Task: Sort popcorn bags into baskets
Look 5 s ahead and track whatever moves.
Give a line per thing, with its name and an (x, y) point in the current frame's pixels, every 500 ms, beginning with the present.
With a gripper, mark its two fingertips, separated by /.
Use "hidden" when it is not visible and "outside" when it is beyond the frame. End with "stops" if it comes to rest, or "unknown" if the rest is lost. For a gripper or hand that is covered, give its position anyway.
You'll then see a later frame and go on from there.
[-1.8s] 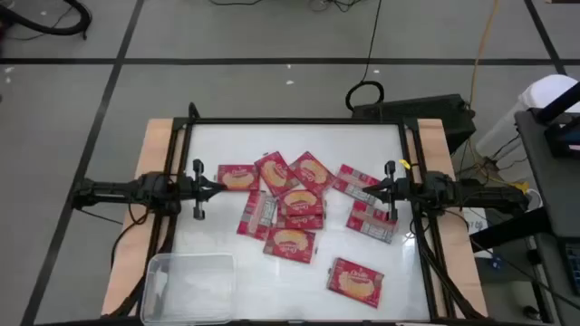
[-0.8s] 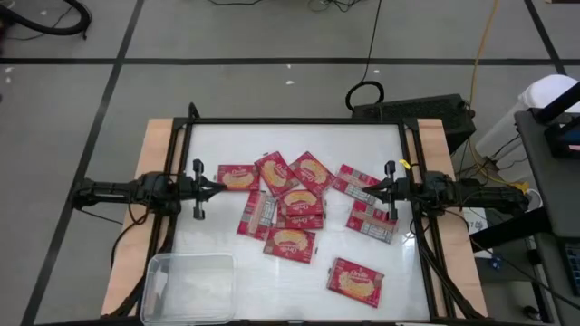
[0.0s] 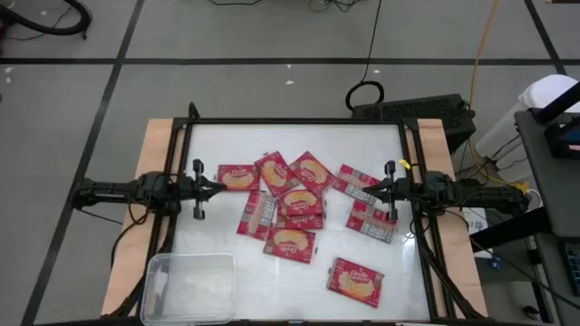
robot's left gripper: (227, 187)/(227, 188) (227, 187)/(227, 188) (227, 187)/(227, 188) (227, 187)/(227, 188) (227, 187)/(227, 188) (227, 187)/(227, 188) (227, 187)/(227, 188) (227, 187)/(227, 188) (227, 187)/(227, 188) (225, 184)/(225, 185) (208, 164)/(208, 165)

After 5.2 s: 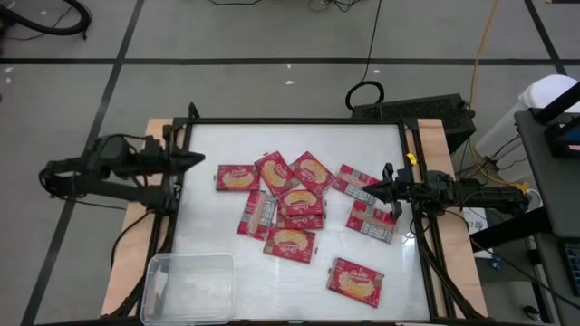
red popcorn bag: (238, 177) (238, 177) (238, 177) (238, 177) (239, 177) (239, 168) (249, 161) (262, 163) (271, 185) (276, 206) (276, 221)
robot's left gripper: (209, 156)/(209, 158) (221, 176)/(221, 178) (213, 187)/(216, 192) (210, 184)/(218, 194) (212, 182)/(220, 191) (221, 187)/(222, 187) (230, 174)/(230, 174) (246, 169)/(246, 169) (246, 173)/(246, 173) (266, 197)/(266, 197) (268, 198)/(268, 198)
robot's right gripper: (363, 191)/(363, 191) (363, 189)/(363, 189) (363, 187)/(363, 187) (363, 183)/(363, 183) (362, 182)/(362, 182) (359, 183)/(359, 183) (340, 181)/(340, 181) (293, 190)/(294, 187) (297, 201)/(300, 189) (299, 194)/(303, 181) (294, 205)/(296, 194)

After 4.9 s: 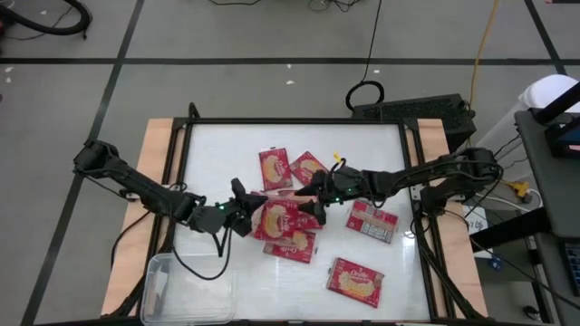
red popcorn bag: (276, 221) (277, 221) (279, 220) (283, 213) (290, 192) (296, 182) (297, 186) (292, 188) (289, 189) (289, 187) (276, 196)
robot's left gripper: (268, 198)/(268, 198) (268, 197)/(268, 197) (270, 195)/(270, 195) (272, 189)/(272, 190) (258, 171)/(262, 178) (268, 189)/(270, 198) (278, 187)/(280, 196) (265, 184)/(266, 193) (274, 182)/(274, 202) (275, 181)/(276, 190) (259, 190)/(259, 192)
robot's right gripper: (293, 207)/(294, 195) (307, 204)/(309, 193) (297, 209)/(297, 198) (289, 207)/(289, 204) (297, 187)/(297, 186) (317, 177)/(317, 177) (312, 182)/(312, 181) (316, 186)/(316, 185) (315, 186)/(315, 185) (310, 182)/(310, 181) (302, 188)/(302, 183)

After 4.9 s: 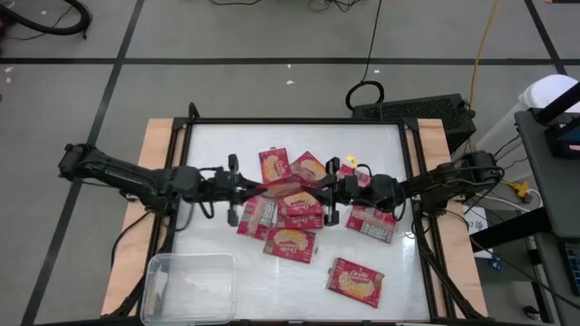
red popcorn bag: (284, 187) (244, 232) (213, 270) (200, 288) (196, 288) (199, 285) (202, 283) stops
robot's left gripper: (266, 188)/(266, 190) (228, 215)/(227, 216) (200, 263)/(199, 264) (191, 278)/(191, 279) (188, 284)/(188, 286) (189, 278)/(188, 283) (193, 268)/(190, 276) (212, 236)/(209, 246) (229, 188)/(232, 197) (243, 180)/(247, 188) (259, 181)/(262, 189)
robot's right gripper: (302, 185)/(302, 183) (297, 200)/(297, 189) (301, 222)/(302, 212) (313, 248)/(312, 237) (315, 250)/(315, 238) (315, 250)/(315, 238) (314, 249)/(315, 238) (306, 228)/(308, 217) (311, 215)/(313, 205) (321, 216)/(322, 207) (322, 214)/(322, 205)

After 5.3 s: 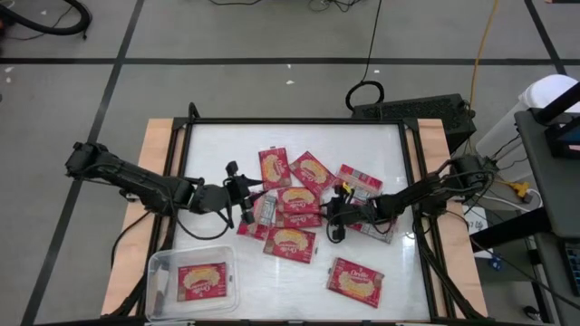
red popcorn bag: (298, 200) (293, 198) (292, 199) (296, 191) (301, 184) (297, 182) (291, 183) (283, 193) (277, 205) stops
robot's left gripper: (266, 182)/(268, 190) (267, 183)/(269, 191) (272, 190)/(275, 203) (272, 183)/(275, 198) (281, 171)/(286, 185) (289, 177)/(291, 190) (284, 184)/(284, 186) (260, 183)/(260, 184) (260, 209)/(260, 210) (262, 210)/(262, 210) (263, 204)/(263, 205)
robot's right gripper: (318, 212)/(319, 206) (311, 208)/(311, 208) (311, 198)/(311, 198) (322, 180)/(322, 180) (326, 183)/(326, 183) (325, 187)/(325, 187) (324, 188)/(325, 187) (321, 187)/(324, 180) (310, 204)/(307, 198) (299, 211)/(298, 204) (295, 206)/(295, 205)

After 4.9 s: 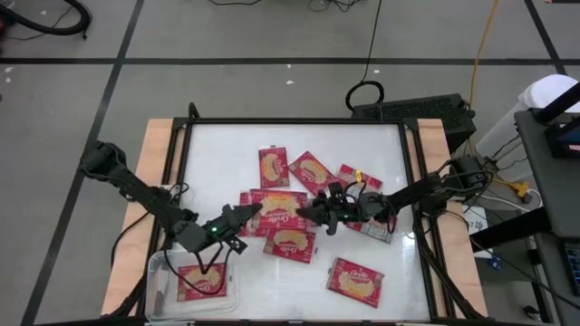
red popcorn bag: (278, 209) (279, 202) (284, 197) (261, 212) (251, 217) (246, 220) (241, 225) (214, 251) (200, 265) (194, 276) (196, 278)
robot's left gripper: (263, 206)/(263, 206) (258, 190)/(260, 197) (221, 163)/(228, 179) (226, 200)/(222, 211) (233, 201)/(230, 218) (232, 211)/(230, 217) (228, 219)/(227, 219) (199, 245)/(198, 246) (188, 256)/(188, 258) (184, 270)/(185, 272) (188, 271)/(188, 273)
robot's right gripper: (296, 209)/(295, 207) (297, 201)/(296, 201) (306, 196)/(306, 196) (279, 213)/(279, 213) (265, 219)/(265, 219) (261, 221)/(261, 221) (261, 223)/(261, 219) (272, 235)/(272, 225) (286, 232)/(285, 221) (285, 228)/(285, 218) (287, 233)/(286, 223)

